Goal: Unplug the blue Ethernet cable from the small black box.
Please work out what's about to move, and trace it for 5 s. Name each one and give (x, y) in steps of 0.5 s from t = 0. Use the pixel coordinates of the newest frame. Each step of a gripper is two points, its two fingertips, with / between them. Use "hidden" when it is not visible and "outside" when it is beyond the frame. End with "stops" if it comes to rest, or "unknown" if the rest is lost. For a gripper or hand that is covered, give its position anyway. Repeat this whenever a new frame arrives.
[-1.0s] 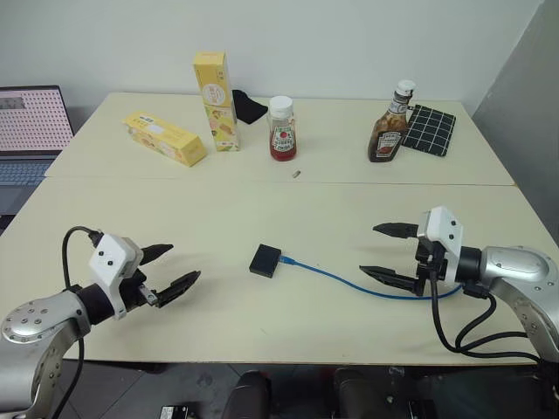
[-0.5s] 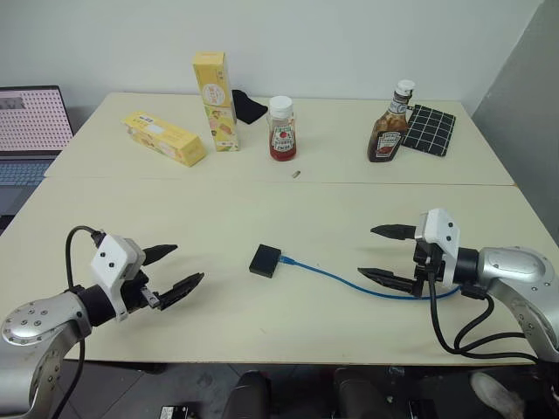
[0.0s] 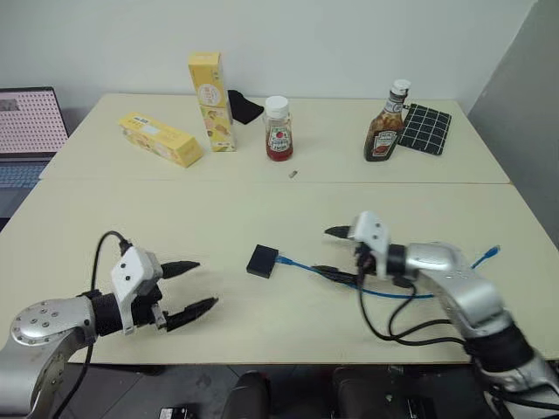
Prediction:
small black box: (265, 261) (265, 261) (271, 255) (272, 247) (259, 248) (259, 247) (267, 250) (275, 251) (276, 251) (278, 251) (273, 259)
blue Ethernet cable: (398, 295) (398, 295) (401, 294) (400, 283) (390, 270) (390, 270) (396, 274) (401, 277) (403, 278) (405, 279) (411, 283)
left gripper: (200, 264)/(218, 299) (212, 267)/(225, 306) (214, 254)/(229, 287) (229, 237)/(243, 260) (250, 235)/(258, 254) (259, 238)/(261, 250) (270, 243)/(270, 252) (276, 245)/(276, 255) (277, 245)/(278, 255) (279, 245)/(279, 256) (274, 252)/(274, 263)
right gripper: (324, 231)/(311, 267) (294, 246)/(285, 271) (294, 247)/(292, 257) (295, 236)/(296, 241) (284, 230)/(285, 237) (290, 228)/(291, 239) (309, 230)/(312, 251) (305, 227)/(304, 247) (300, 233)/(298, 250) (295, 242)/(293, 249) (302, 245)/(301, 250)

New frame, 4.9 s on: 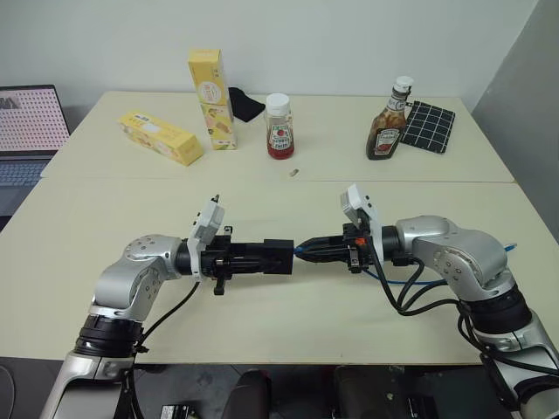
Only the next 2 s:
small black box: (278, 257) (252, 267) (246, 239) (197, 212) (178, 209)
blue Ethernet cable: (407, 282) (425, 287) (430, 280) stops
left gripper: (279, 251)/(279, 261) (252, 260)/(253, 271) (246, 233)/(249, 242) (194, 209)/(202, 215) (170, 207)/(192, 215)
right gripper: (296, 248)/(294, 254) (328, 231)/(327, 235) (349, 207)/(337, 222) (297, 204)/(286, 232) (284, 209)/(273, 240)

